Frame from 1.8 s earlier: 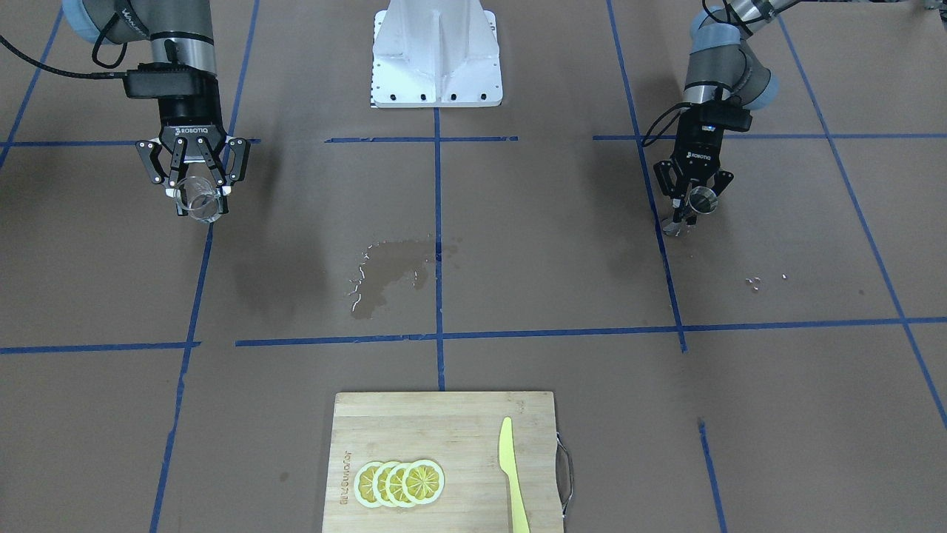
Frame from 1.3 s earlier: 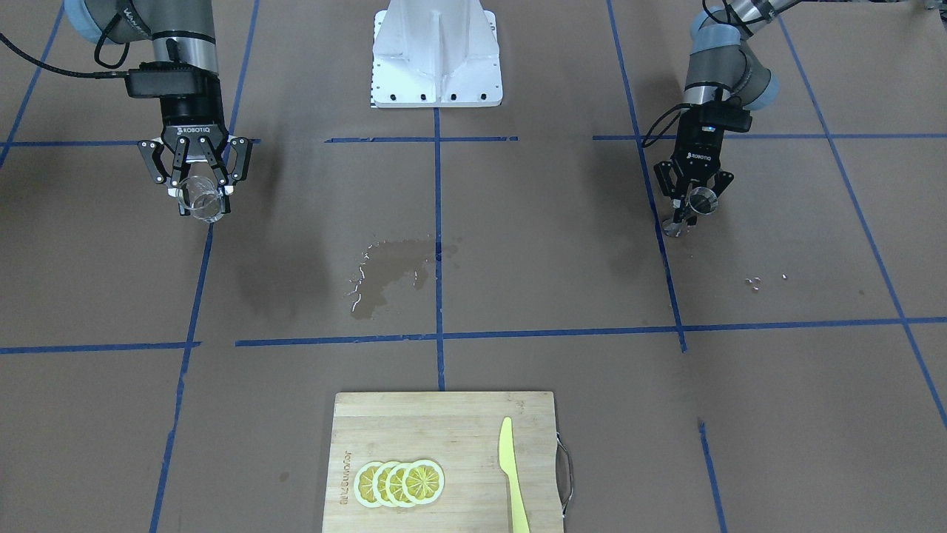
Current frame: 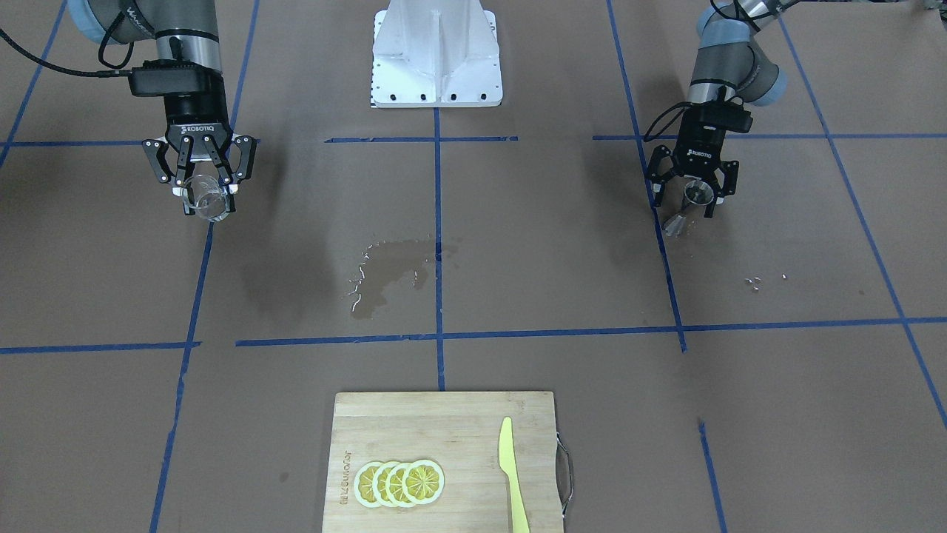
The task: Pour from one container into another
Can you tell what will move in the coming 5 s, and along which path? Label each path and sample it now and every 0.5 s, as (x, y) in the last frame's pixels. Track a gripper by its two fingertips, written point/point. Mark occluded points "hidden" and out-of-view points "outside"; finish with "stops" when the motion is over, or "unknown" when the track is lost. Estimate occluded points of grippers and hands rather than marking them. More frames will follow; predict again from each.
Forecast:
clear glass cup: (210, 198) (197, 207) (183, 216) (175, 221) (172, 222) (179, 218) (182, 216) stops
robot's left gripper: (706, 218)/(658, 208) (714, 194)/(669, 179) (746, 179)/(701, 161) (795, 196)/(747, 175) (847, 218)/(795, 197) (861, 234)/(806, 211) (862, 235)/(806, 212) (864, 236)/(808, 213) (867, 233)/(810, 210) stops
robot's right gripper: (227, 218)/(191, 220) (230, 219)/(194, 221) (215, 233)/(181, 234) (179, 248)/(147, 248) (184, 246)/(152, 247) (199, 236)/(168, 237) (203, 235)/(173, 236) (203, 236)/(175, 237) (200, 239)/(171, 240) (210, 236)/(175, 238) (229, 226)/(177, 230)

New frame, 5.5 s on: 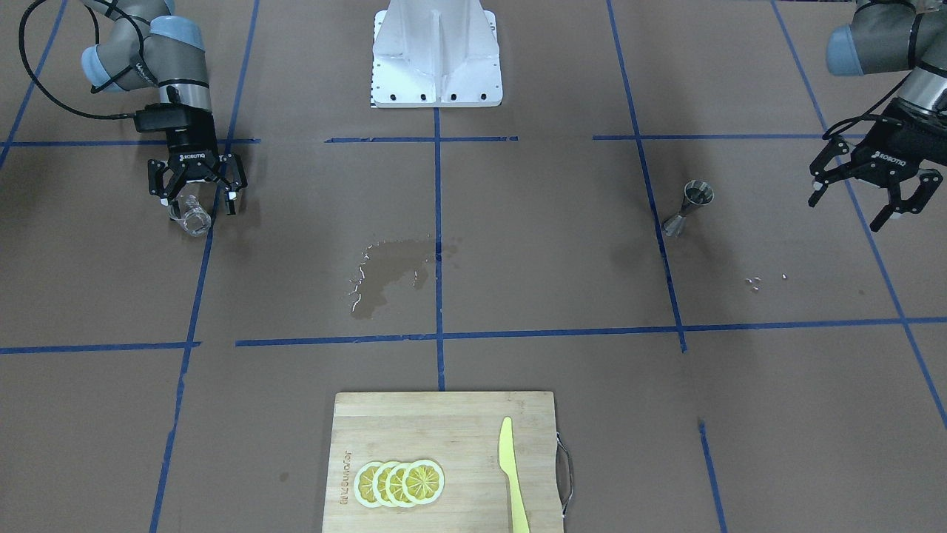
robot's left gripper: (870, 230)/(812, 207) (870, 229)/(812, 206) (871, 230)/(813, 207) (876, 234)/(819, 213) (904, 238)/(844, 221) outside/(907, 251) outside outside outside outside outside
robot's right gripper: (231, 221)/(180, 225) (214, 197)/(163, 204) (202, 173)/(151, 182) (178, 173)/(126, 181) (124, 179)/(67, 191) (26, 189)/outside outside outside outside outside outside

